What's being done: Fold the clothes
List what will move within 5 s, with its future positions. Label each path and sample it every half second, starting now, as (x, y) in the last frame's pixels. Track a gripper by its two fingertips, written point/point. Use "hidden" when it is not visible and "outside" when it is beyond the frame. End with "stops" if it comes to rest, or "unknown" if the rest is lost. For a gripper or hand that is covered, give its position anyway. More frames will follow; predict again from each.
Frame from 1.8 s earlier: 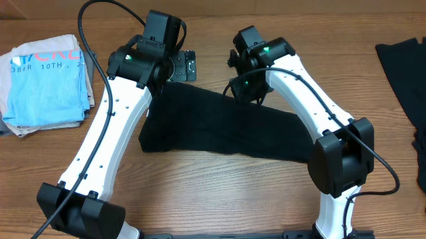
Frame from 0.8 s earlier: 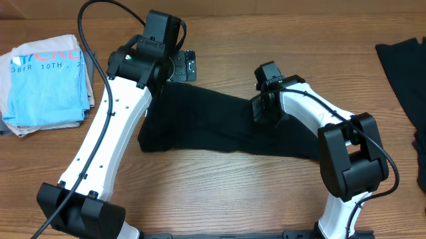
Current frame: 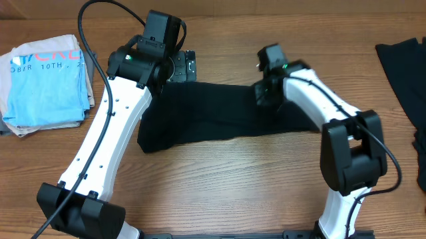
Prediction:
black garment: (228, 114) (228, 114) (228, 114) (228, 115) (228, 117) (230, 120) (234, 123) stops
robot's right gripper: (270, 101)/(271, 101) (337, 99)/(338, 100) (321, 103)/(323, 103) (315, 118)/(316, 118) (313, 133)/(314, 133) (315, 151)/(315, 151) (327, 144)/(327, 145) (339, 121)/(345, 125) (337, 125)/(343, 129) (338, 126)/(343, 130) (339, 125)/(339, 125)

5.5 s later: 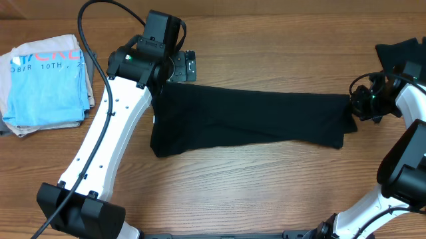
black garment: (243, 119) (245, 118) (245, 118) (245, 118) (245, 118) (245, 117) (245, 117) (244, 114) (228, 116) (219, 118) (217, 118)
robot's right gripper: (345, 108)/(345, 108) (342, 99)/(348, 102) (342, 106)/(355, 112) (341, 108)/(359, 112) (333, 112)/(352, 116) (341, 113)/(345, 114) (346, 107)/(347, 107) (331, 85)/(331, 85) (274, 89)/(274, 89) (240, 98)/(240, 98) (233, 104)/(233, 104)

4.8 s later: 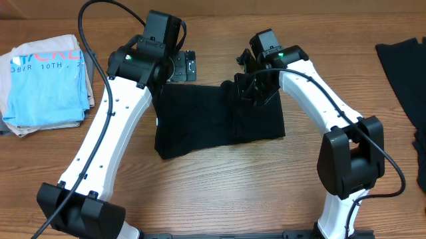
black garment: (217, 118) (217, 118) (217, 118) (217, 119) (217, 119) (217, 119) (217, 119) (217, 119) (240, 112) (269, 104) (272, 102)
robot's right gripper: (232, 102)/(233, 102) (232, 101)/(232, 101) (230, 100)/(230, 100) (220, 106)/(236, 106) (259, 107)/(274, 108) (279, 106)/(293, 108) (272, 109)/(286, 111) (275, 113)/(277, 113) (307, 106)/(307, 106) (340, 91)/(340, 91) (310, 74)/(311, 74)

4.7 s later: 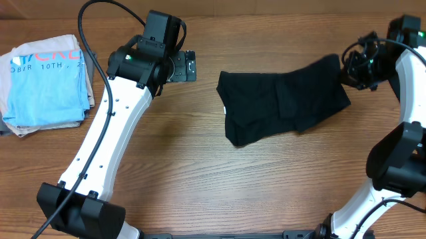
black garment: (281, 101) (265, 103) (257, 106) stops
robot's right gripper: (333, 80)/(333, 80) (288, 79)/(288, 79) (251, 89)/(252, 89) (237, 97)/(239, 97) (224, 97)/(235, 97) (249, 103)/(249, 103) (236, 117)/(237, 117) (238, 128)/(238, 128) (233, 101)/(233, 101) (231, 83)/(232, 83) (225, 89)/(229, 88)

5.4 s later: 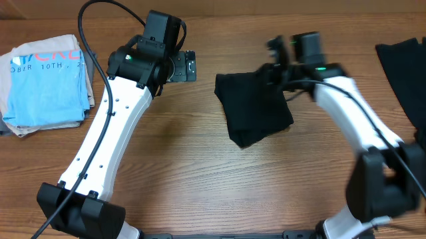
robot's left gripper: (149, 69)/(185, 66) (149, 69)/(185, 66) (149, 69)/(185, 66) (149, 69)/(185, 66) (149, 69)/(185, 66) (149, 69)/(185, 66) (149, 69)/(185, 66) (149, 69)/(185, 66) (149, 69)/(185, 66) (154, 53)/(190, 49) (199, 64)/(226, 75)
robot's right gripper: (255, 80)/(255, 80) (282, 115)/(282, 115) (282, 115)/(282, 115) (249, 77)/(249, 77) (223, 86)/(223, 86) (215, 77)/(218, 76) (242, 81)/(242, 81) (247, 74)/(247, 74) (279, 56)/(302, 62) (309, 66)/(337, 79) (309, 66)/(337, 79)

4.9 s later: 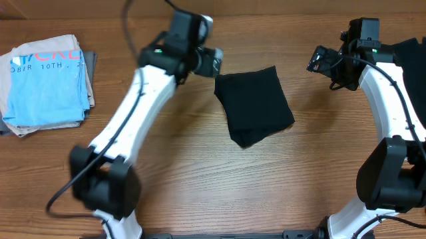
black garment: (254, 106) (254, 106) (254, 106) (250, 118) (250, 118) (249, 118) (248, 118) (244, 114) (222, 94) (174, 83) (129, 76)
robot's left gripper: (190, 57)/(219, 64) (213, 71)/(233, 91) (213, 78)/(233, 97) (202, 109)/(226, 122) (199, 95)/(227, 105) (202, 102)/(226, 116) (214, 114)/(218, 116) (214, 105)/(215, 106) (195, 84)/(196, 85) (149, 70)/(151, 70) (110, 62)/(111, 63)

